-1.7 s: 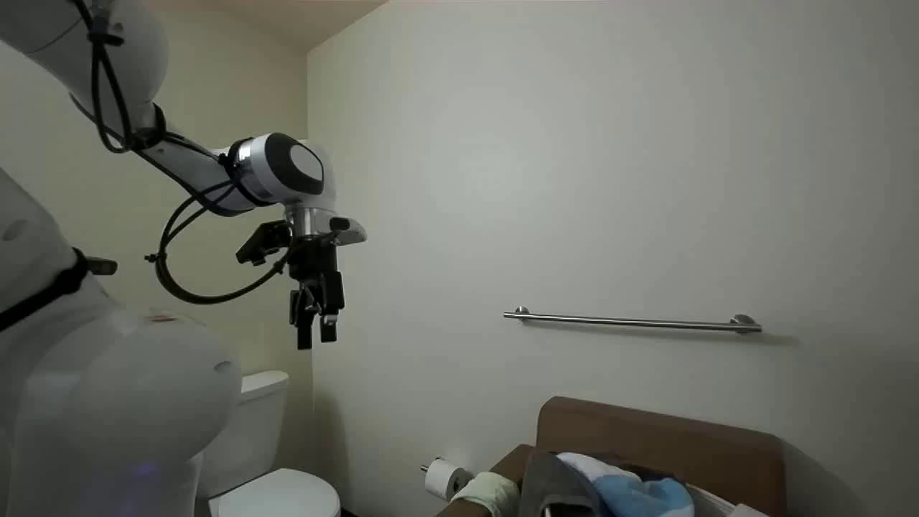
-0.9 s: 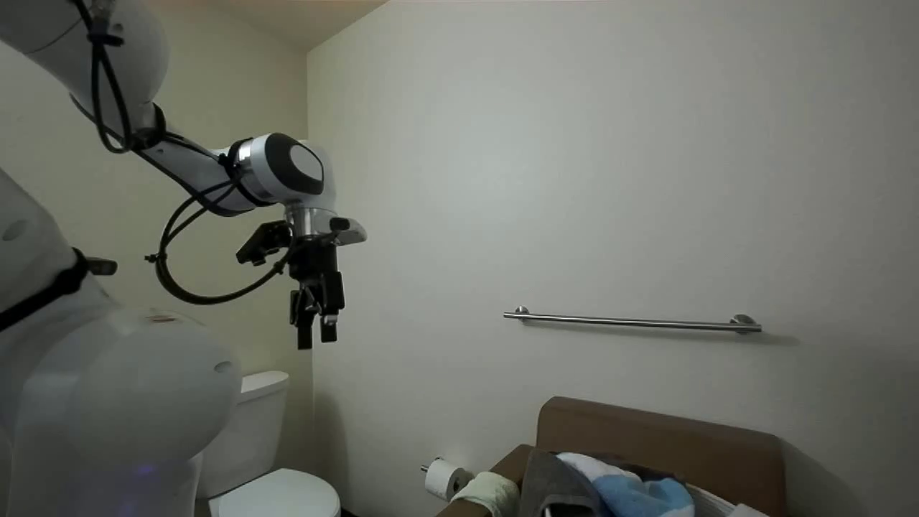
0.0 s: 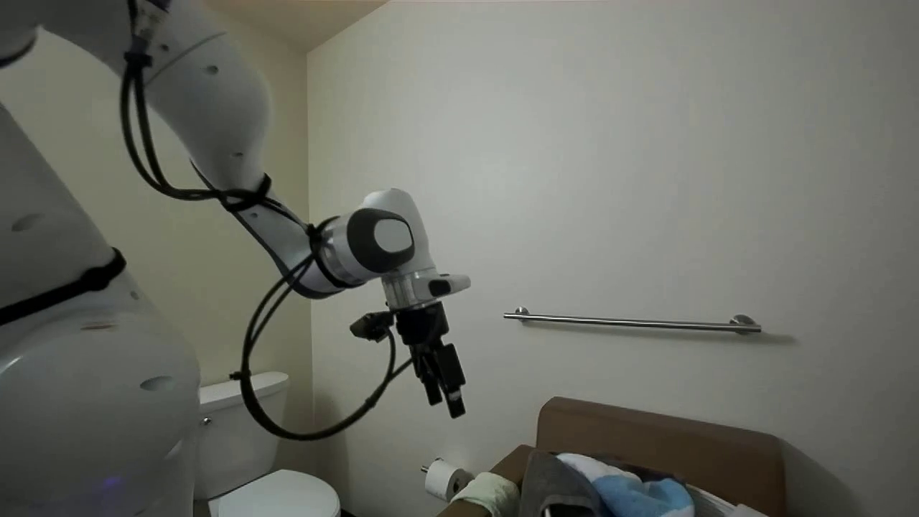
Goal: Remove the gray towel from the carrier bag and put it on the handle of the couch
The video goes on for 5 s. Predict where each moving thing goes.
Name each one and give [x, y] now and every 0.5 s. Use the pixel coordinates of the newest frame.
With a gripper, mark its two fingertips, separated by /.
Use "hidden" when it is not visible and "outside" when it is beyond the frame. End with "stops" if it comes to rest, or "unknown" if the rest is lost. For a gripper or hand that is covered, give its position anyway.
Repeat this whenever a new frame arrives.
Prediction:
gripper: [457, 414]/[438, 403] [483, 440]/[460, 427] [516, 409]/[493, 400] [540, 455]/[518, 446] [544, 461]/[521, 452] [550, 481]/[530, 468] outside/[536, 511] outside [561, 512]/[556, 508] [559, 497]/[551, 492] [559, 453]/[555, 450]

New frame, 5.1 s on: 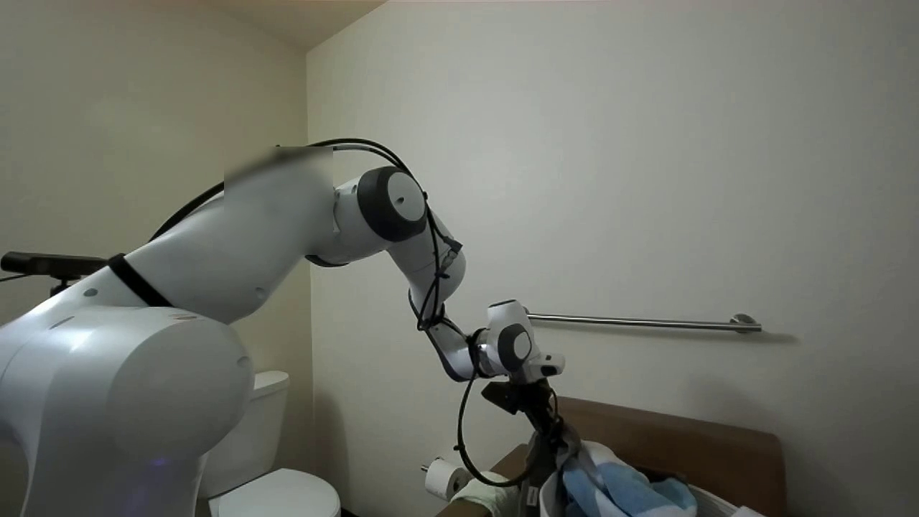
gray towel: [561, 470] [557, 471] [543, 439] [527, 405] [507, 384] [486, 352] [460, 350] [471, 380] [481, 413] [467, 436] [453, 460]
gripper: [557, 451]/[554, 450] [549, 452]/[547, 450] [524, 396]/[522, 394] [492, 338]/[492, 338] [471, 315]/[471, 315] [447, 277]/[448, 277] [449, 232]/[451, 232] [463, 246]/[464, 246] [479, 286]/[480, 287] [464, 343]/[465, 344] [425, 397]/[425, 398]

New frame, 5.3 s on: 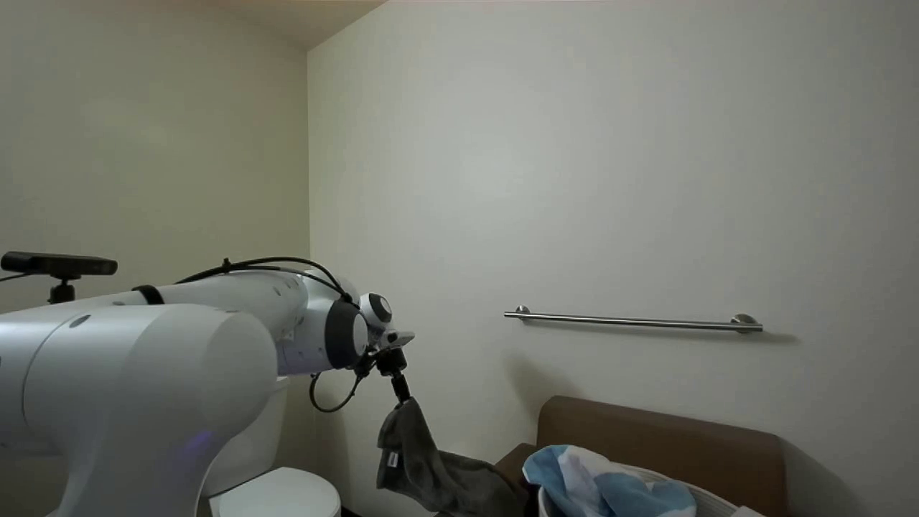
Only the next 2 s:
gray towel: [445, 472] [459, 496] [477, 497] stops
gripper: [413, 416]/[413, 417] [414, 413]/[409, 416] [425, 410]/[417, 410] [433, 403]/[420, 398] [435, 387]/[418, 383]

